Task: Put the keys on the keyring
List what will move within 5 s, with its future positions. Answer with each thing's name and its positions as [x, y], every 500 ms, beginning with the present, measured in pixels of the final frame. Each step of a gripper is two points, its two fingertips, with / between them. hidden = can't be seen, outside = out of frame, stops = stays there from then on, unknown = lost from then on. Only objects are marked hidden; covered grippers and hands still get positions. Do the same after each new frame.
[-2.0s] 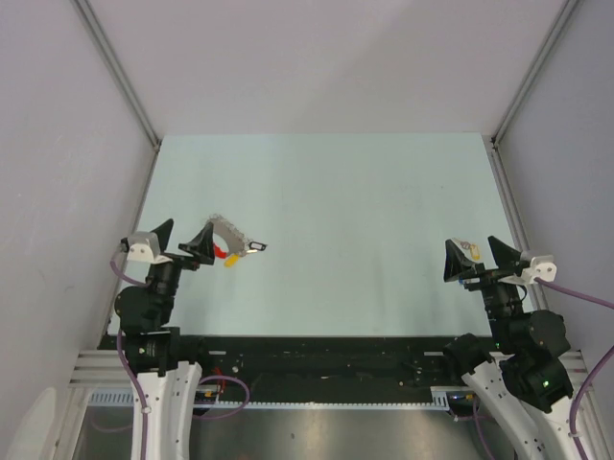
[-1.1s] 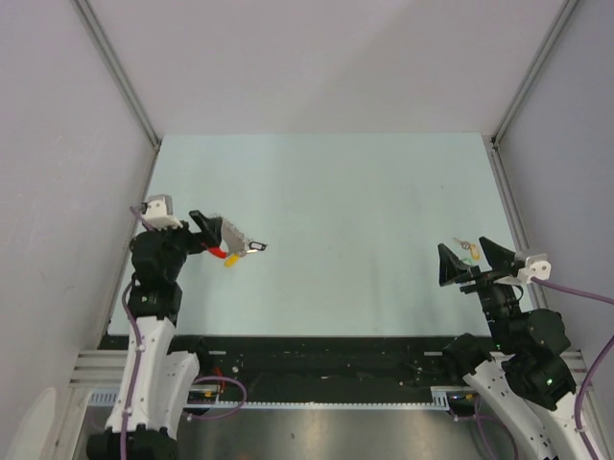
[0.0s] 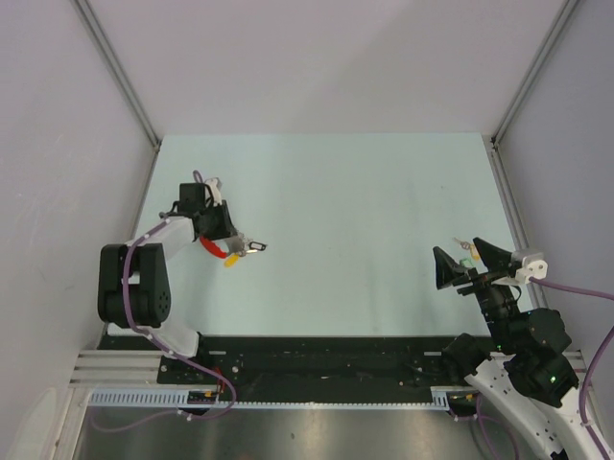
metal keyring holder with red handle: [224, 238] [224, 238] [224, 238] [224, 238] [240, 235] [278, 242] [289, 244] [271, 254] [282, 267] [299, 272] [300, 272]
robot's left gripper: [231, 234]/[237, 233] [238, 237]/[242, 236] [238, 236]/[240, 236] [238, 238]/[238, 238] [246, 229]/[246, 229] [292, 239]/[292, 239] [289, 246]/[289, 246] [257, 252]/[257, 252] [297, 263]/[297, 263] [317, 268]/[320, 275] [282, 212]/[306, 236]
robot's right gripper: [436, 246]/[474, 237] [435, 246]/[473, 237] [435, 246]/[473, 237] [434, 247]/[472, 237] [430, 250]/[466, 237] [404, 257]/[437, 237] [362, 270]/[386, 248] [353, 268]/[378, 251] [365, 267]/[391, 251] [366, 272]/[392, 256] [349, 279]/[372, 260]

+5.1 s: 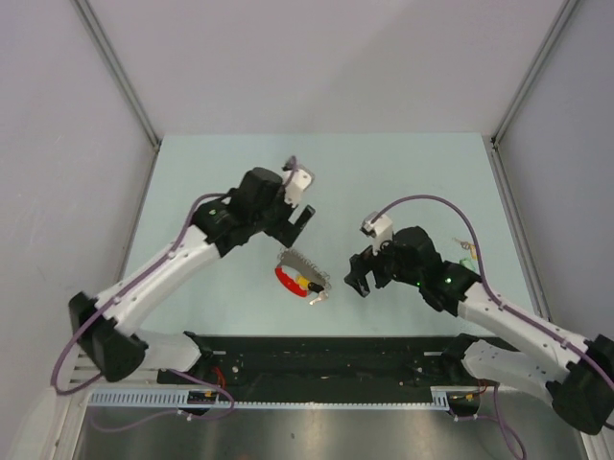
robot's left gripper: [271, 207]/[299, 230] [231, 221]/[265, 236] [219, 217]/[254, 229] [219, 217]/[254, 229] [221, 218]/[256, 230] [223, 218]/[257, 230] stops
robot's right gripper: [346, 279]/[367, 259] [334, 274]/[343, 260] [329, 278]/[333, 268] [328, 280]/[330, 272] [327, 280]/[328, 274] [325, 271]/[325, 271] [325, 271]/[330, 261] [320, 263]/[327, 260] [323, 267]/[328, 267] [325, 271]/[328, 271] [324, 271]/[325, 272]

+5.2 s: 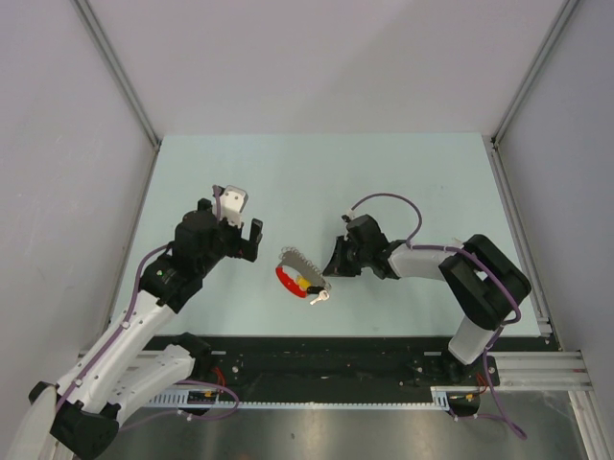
metal keyring holder with red handle: [300, 272] [300, 272] [300, 271] [299, 270] [313, 264] [322, 263] [329, 267] [328, 268] [331, 268] [329, 270] [326, 272]
robot's left gripper: [226, 221]/[260, 234] [226, 220]/[260, 233] [227, 220]/[260, 233] [234, 220]/[266, 235] [278, 228]/[302, 254] [303, 247]/[321, 267] [319, 252]/[332, 268] [325, 252]/[334, 263] [325, 250]/[337, 264] [333, 252]/[339, 258] [337, 260]/[337, 260]
robot's right gripper: [325, 272]/[325, 272] [324, 272]/[325, 272] [322, 273]/[324, 274] [325, 267]/[325, 267] [328, 246]/[328, 246] [331, 243]/[331, 243] [333, 249]/[333, 249] [336, 252]/[336, 252] [336, 253]/[336, 253] [336, 255]/[336, 255] [339, 250]/[344, 254]

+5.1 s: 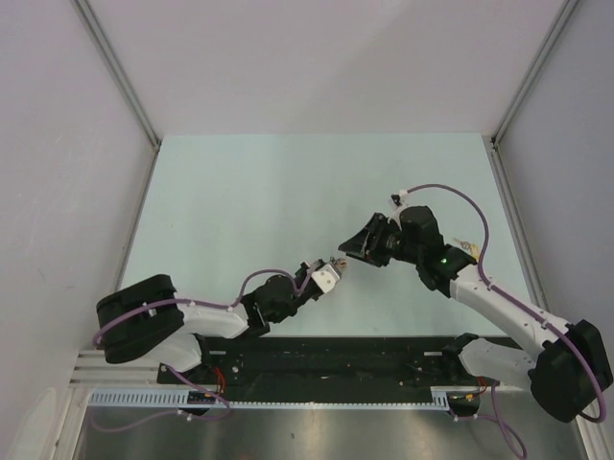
metal keyring holder with red handle: [326, 272] [314, 278] [306, 285] [302, 291] [299, 290] stops
robot's left gripper: [336, 262]/[336, 262] [330, 258]/[330, 258] [324, 264]/[324, 264] [322, 276]/[322, 276] [321, 274]/[321, 274] stops
robot's right gripper: [340, 247]/[347, 251] [342, 247]/[352, 239] [334, 255]/[336, 243] [324, 264]/[324, 259] [322, 272]/[322, 270] [321, 272]/[321, 272] [319, 272]/[319, 271] [318, 271]/[318, 271] [323, 264]/[323, 258] [319, 269]/[319, 263] [321, 270]/[321, 264]

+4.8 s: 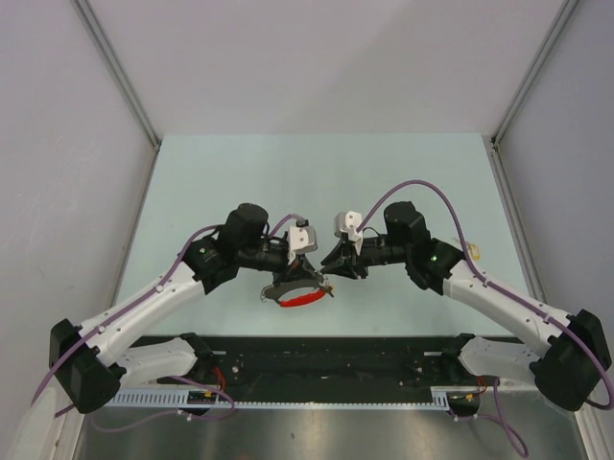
robot's left gripper: [317, 275]/[317, 275] [317, 275]/[317, 275] [315, 279]/[315, 279] [314, 283]/[314, 283] [313, 281]/[313, 281] [314, 281]/[314, 281] [313, 281]/[313, 282] [299, 256]/[304, 274] [307, 264]/[309, 267] [311, 265]/[312, 269] [315, 270]/[315, 270]
robot's right gripper: [321, 270]/[321, 264] [321, 271]/[321, 264] [318, 275]/[318, 269] [315, 278]/[315, 274] [319, 277]/[319, 266] [315, 289]/[314, 276] [313, 281]/[313, 281] [318, 272]/[318, 272] stops

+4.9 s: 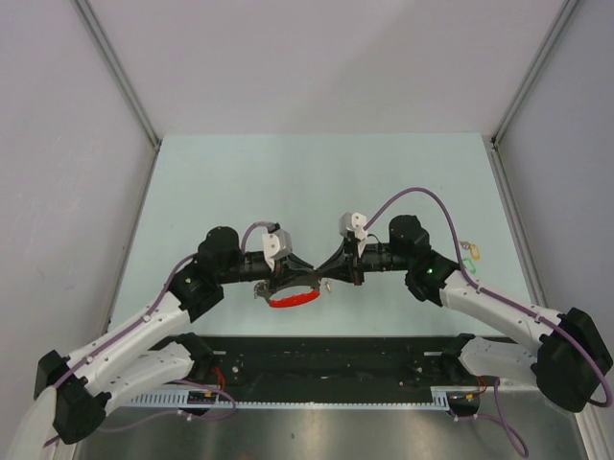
metal keyring holder with red handle: [289, 288] [290, 286] [292, 282] [298, 274] [308, 272] [316, 268] [319, 261] [329, 253] [329, 253] [321, 252] [320, 251]
robot's left gripper: [314, 270]/[314, 271] [313, 270]/[313, 270] [305, 260]/[305, 260] [304, 252]/[304, 252] [315, 248]/[315, 248] [320, 247]/[320, 247] [316, 247]/[316, 247] [308, 245]/[308, 245] [300, 253]/[312, 257] [298, 239]/[304, 235] [305, 240]/[309, 235]
robot's right gripper: [316, 271]/[316, 271] [316, 270]/[316, 270] [322, 271]/[328, 253] [330, 268]/[342, 249] [325, 268]/[336, 247] [325, 264]/[325, 263] [329, 261]/[330, 261] [341, 251]/[341, 251] [340, 253]/[340, 252] [334, 253]/[334, 252] [331, 253]/[332, 253]

